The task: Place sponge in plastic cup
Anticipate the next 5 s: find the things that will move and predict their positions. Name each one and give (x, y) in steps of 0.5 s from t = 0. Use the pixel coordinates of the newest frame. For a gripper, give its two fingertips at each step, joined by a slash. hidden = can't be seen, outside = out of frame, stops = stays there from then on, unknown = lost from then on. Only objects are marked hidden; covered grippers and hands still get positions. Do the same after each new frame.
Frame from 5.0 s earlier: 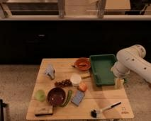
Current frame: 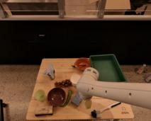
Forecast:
robot's right gripper: (85, 106)/(78, 89) (80, 104)/(75, 91) (75, 102)/(71, 91) (69, 99)/(68, 95) (70, 104)/(64, 92) (74, 105)/(63, 91) (77, 104)/(65, 91) (80, 104)/(68, 92) (82, 104)/(70, 92) (82, 104)/(72, 93) (78, 100)/(75, 96)

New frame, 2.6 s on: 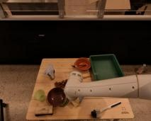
blue-gray sponge: (78, 98) (78, 98) (78, 98) (78, 98) (78, 98) (78, 98) (77, 97) (77, 96) (76, 96) (76, 95) (75, 94)
robot's right gripper: (74, 105)/(63, 91) (78, 104)/(67, 91) (80, 104)/(69, 92) (82, 104)/(71, 92) (81, 103)/(73, 94) (78, 99)/(76, 97) (78, 98)/(77, 97) (78, 97)/(77, 97) (78, 97)/(78, 96) (79, 97)/(78, 96) (80, 97)/(77, 94)

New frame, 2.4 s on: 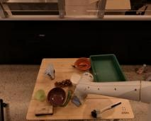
blue-gray sponge: (78, 98) (78, 97) (77, 97) (76, 96) (76, 95) (75, 94) (75, 94) (74, 93) (74, 92) (73, 92) (72, 91)
robot's right gripper: (78, 100)/(75, 96) (78, 98)/(77, 97) (78, 98)/(77, 97) (78, 97)/(78, 96) (79, 96)/(78, 96) (80, 96)/(78, 94) (80, 97)/(75, 91) (81, 98)/(73, 89) (80, 97)/(72, 88) (74, 92)/(72, 89) (72, 91)/(69, 88)

